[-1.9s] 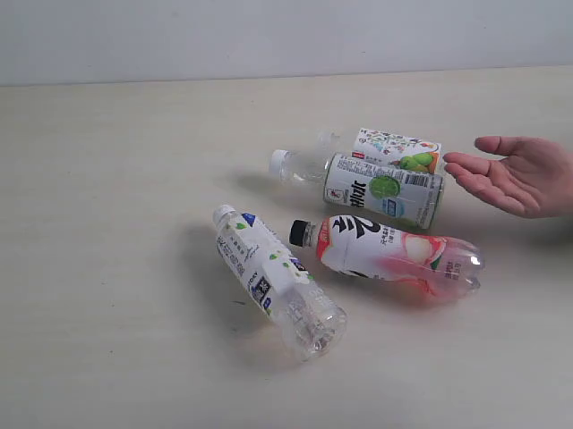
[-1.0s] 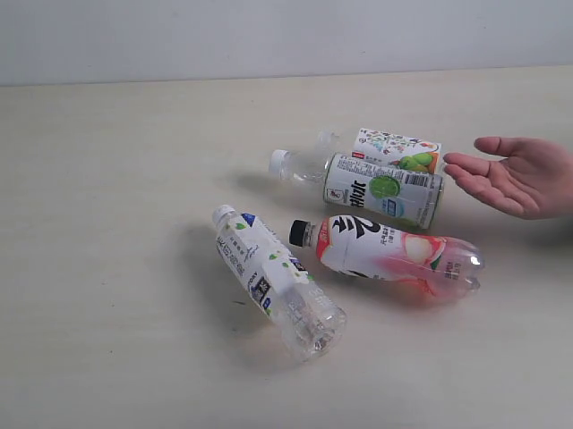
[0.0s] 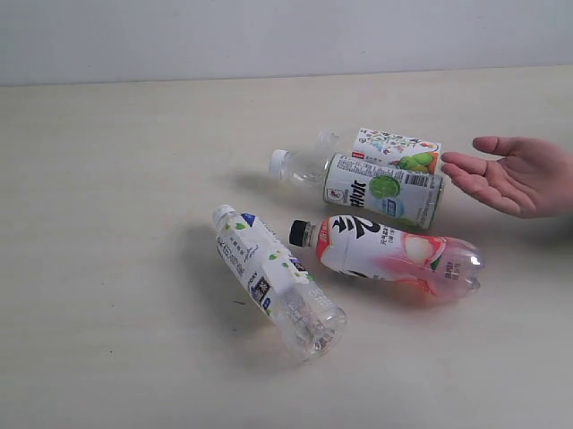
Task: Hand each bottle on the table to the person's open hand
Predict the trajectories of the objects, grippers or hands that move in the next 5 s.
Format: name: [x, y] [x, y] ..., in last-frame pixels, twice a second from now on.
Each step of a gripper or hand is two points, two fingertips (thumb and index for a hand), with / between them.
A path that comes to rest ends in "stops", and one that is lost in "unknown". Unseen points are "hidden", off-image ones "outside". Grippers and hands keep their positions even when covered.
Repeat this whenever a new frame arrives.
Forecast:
clear bottle with white and blue label: [278, 281] [278, 281] [274, 285] [264, 288] [299, 258] [403, 185] [474, 144] [496, 150] [517, 156] [530, 160] [531, 162]
person's hand: [473, 143]/[441, 157] [473, 142]/[442, 157] [473, 142]/[441, 157] [472, 142]/[441, 158] [475, 144]/[443, 159] [483, 145]/[449, 160] [487, 146]/[451, 161] [486, 147]/[449, 162] [484, 147]/[447, 162] [487, 152]/[443, 166] [497, 162]/[437, 175]
robot's left gripper: outside [271, 192]/[237, 254] [307, 247]/[257, 301] [302, 266]/[259, 311] [303, 259]/[262, 313] [372, 124]/[442, 166] [515, 128]/outside [536, 156]/outside [527, 182]/outside [525, 168]/outside [509, 192]/outside

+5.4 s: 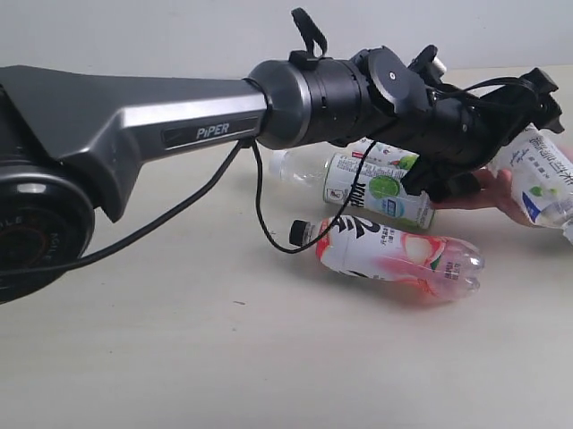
clear bottle with white and blue label: [532, 164] [527, 162] [534, 152] hidden hidden hidden hidden hidden hidden hidden hidden
person's hand: [505, 171]/[432, 181] [513, 169]/[430, 180] [528, 167]/[456, 162] outside outside outside [497, 117]/[451, 151] [499, 119]/[451, 154] [497, 122]/[451, 157] [492, 124]/[448, 157] [492, 125]/[448, 156]
robot's left gripper: [504, 192]/outside [464, 137]/[563, 102] [390, 126]/[390, 126] [320, 141]/[321, 141] [235, 174]/[235, 174] [218, 172]/[219, 172] [218, 171]/[219, 171] [254, 166]/[254, 166] [295, 214]/[295, 215] [387, 233]/[384, 245] [406, 228]/[392, 304]

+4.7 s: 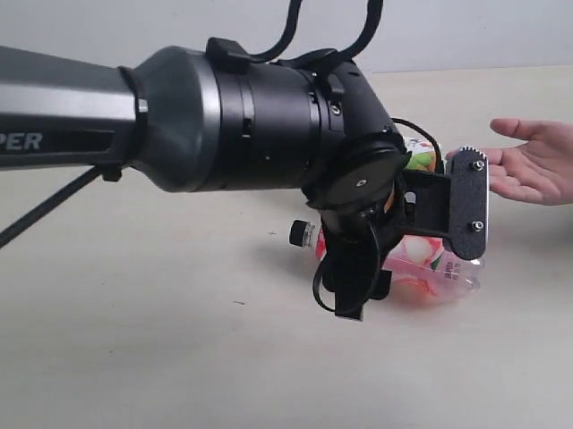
pink peach bottle with black cap: [390, 255] [390, 255] [389, 255] [378, 254] [356, 243] [388, 191] [469, 139] [550, 86] [551, 127] [543, 142] [538, 154]
person's hand: [491, 124]/[447, 156] [492, 125]/[449, 156] [491, 127]/[449, 156] [490, 124]/[449, 153] [490, 124]/[450, 153] [491, 123]/[452, 152] [492, 126]/[454, 155] [493, 128]/[455, 157] [497, 132]/[458, 159] [504, 142]/[466, 170] [509, 153]/[466, 178]
robot's left gripper: [395, 217]/[382, 285] [418, 222]/[402, 298] [403, 230]/[391, 293] [390, 238]/[381, 289] [355, 226]/[357, 283] [371, 180]/[409, 239] [488, 109]/outside outside [563, 153]/outside [547, 178]/outside [544, 186]/outside

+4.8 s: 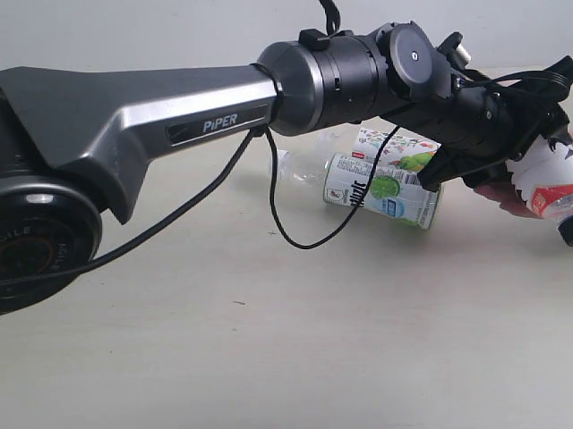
person's hand: [509, 152]/[467, 179] [509, 155]/[465, 178] [509, 158]/[462, 177] [503, 143]/[463, 156] outside outside outside outside outside outside [487, 139]/[442, 164]
robot's left gripper: [544, 184]/outside [538, 190]/outside [534, 190]/outside [539, 156]/outside outside [468, 142]/[469, 143] [203, 114]/[204, 114] [164, 113]/[166, 113] [164, 110]/[165, 110] [164, 108]/[165, 108] [164, 96]/[164, 96]

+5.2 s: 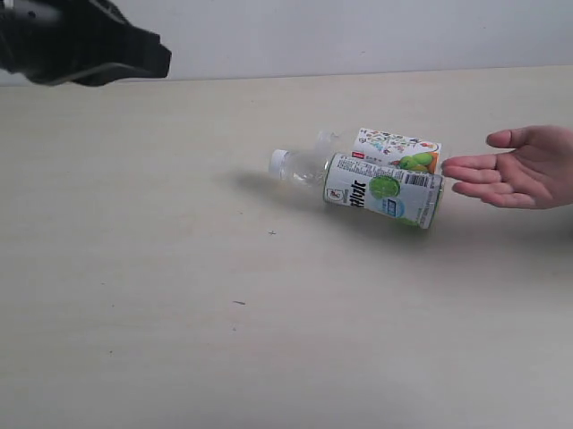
clear bottle with lime label: [359, 185] [359, 185] [359, 185] [359, 185] [359, 185] [359, 185] [358, 186] [357, 189] [339, 202] [346, 185] [364, 136]
person's hand: [487, 139]/[442, 164] [506, 139]/[466, 167] [509, 152]/[458, 199] [513, 155]/[463, 200] [516, 154]/[468, 200] [522, 156]/[473, 205] [525, 158]/[476, 206] [527, 162]/[477, 210] [534, 167]/[481, 215] [540, 173]/[483, 218] [511, 157]/[466, 206]
robot's left gripper: [182, 69]/[182, 70] [328, 169]/[328, 170] [375, 149]/[363, 217] [384, 157]/[371, 223] [389, 160]/[374, 225] [390, 161]/[375, 226] [392, 160]/[377, 224] [391, 171]/[380, 224] [371, 184]/[362, 229] [371, 163]/[377, 216] [363, 118]/[430, 147]

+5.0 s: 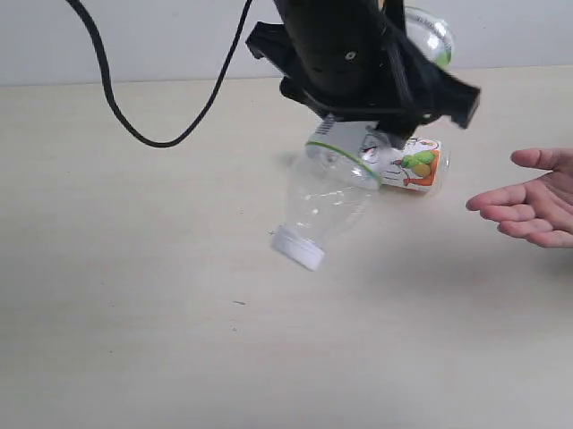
clear bottle with lime label: [364, 136] [541, 67] [529, 106] [525, 131] [528, 147] [531, 162] [540, 159] hidden hidden hidden hidden
person's hand: [511, 157]/[466, 206] [517, 154]/[469, 204] [509, 149]/[459, 189] [509, 149]/[458, 184] [514, 153]/[464, 186] [518, 156]/[470, 187] [526, 154]/[462, 194] outside outside outside outside
robot's left gripper: [363, 118]/[430, 147] [537, 51]/outside [517, 123]/outside [511, 164]/outside [533, 183]/outside [536, 180]/outside [524, 182]/outside [532, 150]/outside [524, 130]/[535, 129] [377, 165]/[377, 165] [212, 155]/[213, 155]

